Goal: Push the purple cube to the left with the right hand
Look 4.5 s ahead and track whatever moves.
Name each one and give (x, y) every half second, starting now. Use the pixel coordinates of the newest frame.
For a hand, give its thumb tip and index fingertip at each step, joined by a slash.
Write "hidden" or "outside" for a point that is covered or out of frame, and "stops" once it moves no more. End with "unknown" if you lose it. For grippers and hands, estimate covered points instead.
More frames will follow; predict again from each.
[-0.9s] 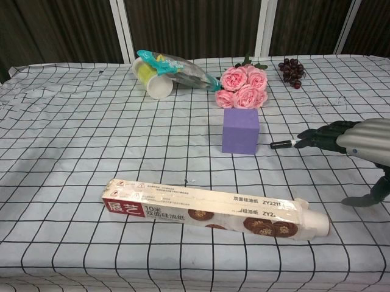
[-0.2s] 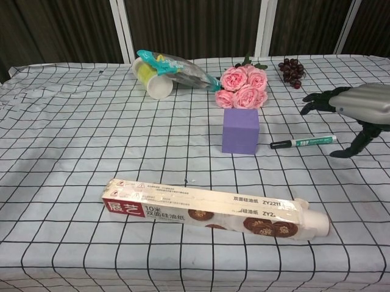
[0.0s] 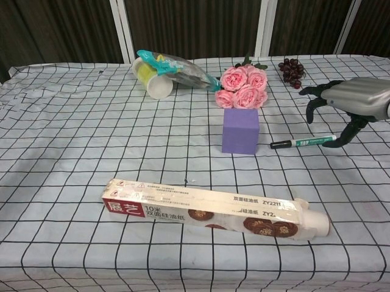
purple cube: (240, 131) (240, 131) (240, 131) (240, 131) (239, 131) (216, 130) (177, 130) (151, 130) stops
green and white marker with black cap: (303, 142) (303, 142) (306, 144) (303, 140) (295, 138) (268, 136) (227, 137) (216, 137) (298, 136) (315, 146)
right robot hand: (322, 145)/(310, 123) (306, 148)/(303, 136) (303, 150)/(308, 142) (299, 145)/(306, 138) (290, 143)/(298, 136) (265, 142)/(272, 134) (225, 143)/(232, 135) (214, 143)/(221, 135) (298, 141)/(301, 134) (329, 151)/(306, 121)

